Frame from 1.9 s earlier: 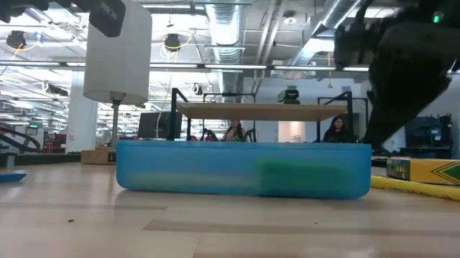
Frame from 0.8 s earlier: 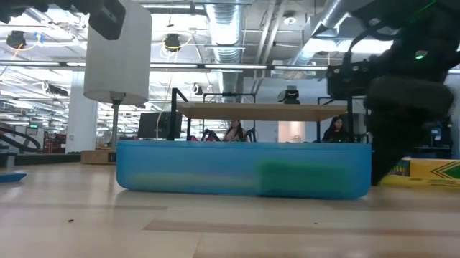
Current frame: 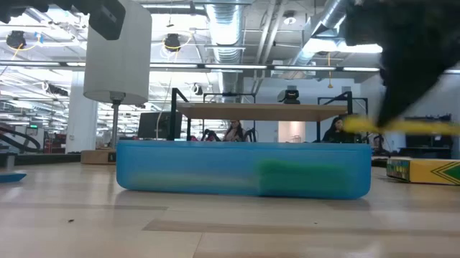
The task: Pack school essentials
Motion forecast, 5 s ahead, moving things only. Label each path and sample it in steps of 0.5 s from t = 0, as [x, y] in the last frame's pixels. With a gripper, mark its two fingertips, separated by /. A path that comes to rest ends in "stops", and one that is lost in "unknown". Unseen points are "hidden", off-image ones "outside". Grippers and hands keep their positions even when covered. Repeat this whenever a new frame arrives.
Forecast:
yellow pen: [404, 127] [283, 115] [260, 134] hidden hidden hidden hidden hidden hidden hidden hidden
robot's left gripper: outside outside outside [118, 4]/outside [83, 70]/[79, 65] [33, 132]/[22, 126] [29, 158]/[8, 154] [24, 153]/outside [19, 154]/outside [26, 174]/outside outside
robot's right gripper: [375, 127]/[375, 127] [246, 104]/[247, 106] [234, 133]/[235, 136] [228, 116]/[230, 122] [241, 87]/[239, 95] [244, 33]/[239, 46] [242, 34]/[238, 47] [241, 33]/[238, 46] [238, 36]/[235, 48] stops

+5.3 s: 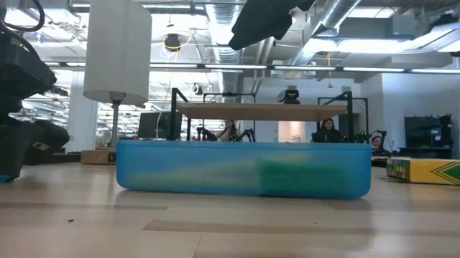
blue eraser: [4, 178] [3, 177] [3, 175] [27, 149] [93, 70] [161, 107] hidden hidden hidden hidden hidden
robot's left gripper: outside outside outside [38, 143]/[38, 143] [105, 41]/[105, 41] [171, 87]/[171, 87] [191, 127]/[180, 123] [73, 86]/[54, 77] outside outside [35, 159]/outside
robot's right gripper: [236, 33]/[233, 47] [236, 34]/[233, 47] [236, 34]/[233, 47] [236, 34]/[233, 47] [241, 40]/[238, 52] [258, 45]/[253, 55] [264, 49]/[259, 58] [270, 44]/[264, 53] [258, 40]/[253, 50] stops

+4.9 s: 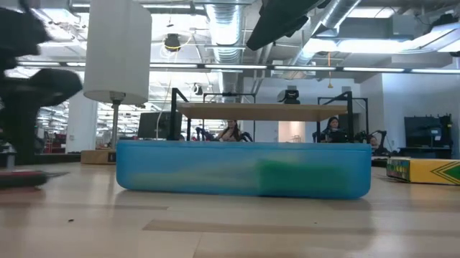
red and black scissors: [24, 178] [25, 180] [26, 181] [28, 182] [34, 181] [55, 177] [53, 177] [48, 178] [55, 170] [92, 132] [172, 95]
robot's left gripper: [29, 164]/outside [20, 152]/outside [47, 176]/outside [30, 190]/outside [31, 185]/outside [44, 151]/[42, 151] [73, 166]/[42, 173] [63, 191]/[44, 196] [78, 166]/[76, 166] [88, 138]/[87, 139] [187, 57]/[187, 57]
robot's right gripper: [256, 38]/[251, 48] [255, 37]/[250, 47] [253, 37]/[249, 47] [253, 37]/[248, 47] [254, 38]/[249, 47] [254, 38]/[249, 48] [254, 38]/[249, 48] [254, 38]/[249, 48] [254, 38]/[249, 48] [257, 41]/[251, 50] outside/[279, 7]

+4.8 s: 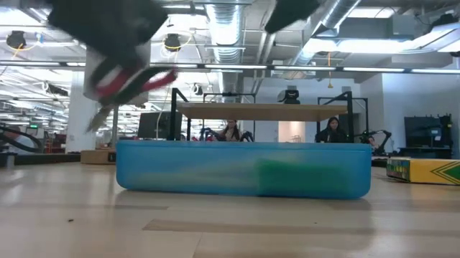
translucent blue pencil case: [244, 169] [244, 169] [244, 169] [237, 169] [231, 168] stops
red and black scissors: [126, 88] [239, 105] [272, 133] hidden hidden hidden hidden hidden hidden hidden hidden
yellow and green crayon box: [425, 171] [425, 171] [425, 171] [425, 171] [425, 171] [425, 171] [425, 171] [425, 171] [425, 171] [429, 179] [434, 188]
robot's left gripper: [138, 73]/[138, 73] [267, 90]/[267, 90] [297, 127]/[298, 127] [285, 101]/[287, 100] [235, 24]/[233, 18] outside outside outside outside outside outside
robot's right gripper: [272, 24]/[268, 33] outside outside outside [352, 32]/[347, 35] [341, 77]/[335, 81] [368, 122]/[363, 124] [403, 135]/[403, 134] [431, 167]/[431, 166] [457, 190]/[455, 191] outside

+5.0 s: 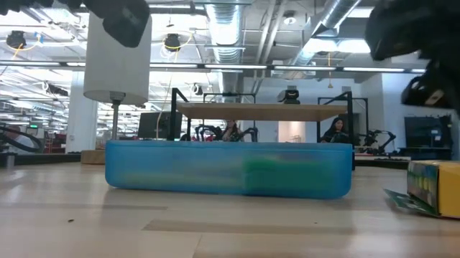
yellow and green crayon box: [434, 188] [434, 188] [434, 188] [434, 189] [433, 189] [432, 189] [432, 190] [432, 191] [415, 196] [395, 199] [390, 196]
robot's left gripper: outside [281, 15]/[278, 0] [343, 133]/[347, 130] [349, 170]/[355, 174] [338, 174]/[343, 178] [341, 178]/[346, 183] [339, 180]/[344, 186] [376, 145]/[386, 147] [328, 187]/[332, 193] [331, 188]/[334, 192] [336, 180]/[336, 181]
robot's right gripper: outside outside outside outside outside [388, 180]/[386, 180] [447, 108]/[444, 111] outside outside outside outside

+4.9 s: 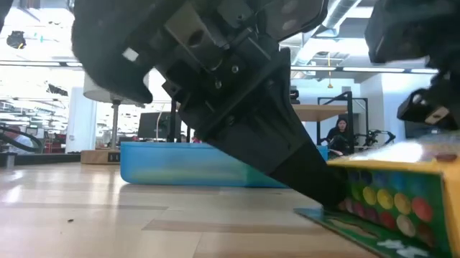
yellow and green crayon box: [399, 202] [355, 170] [311, 137] [267, 105] [254, 118] [240, 132] [226, 145] stops
robot's left gripper: [335, 188]/[336, 189] [333, 98]/[333, 98] [288, 103]/[288, 103] [236, 99]/[236, 99] [203, 112]/[203, 112] [189, 127]/[189, 127] [178, 102]/[178, 102] [148, 94]/[147, 94] [143, 146]/[143, 146] [157, 169]/[157, 169] [170, 165]/[170, 165]
robot's right gripper: outside [440, 144]/[435, 147] [342, 118]/[341, 121] [284, 103]/[284, 105] [269, 98]/[269, 100] [267, 114]/[267, 116] [287, 119]/[287, 120] [290, 105]/[291, 106] [297, 160]/[298, 160] [287, 171]/[288, 172] [283, 165]/[284, 166]

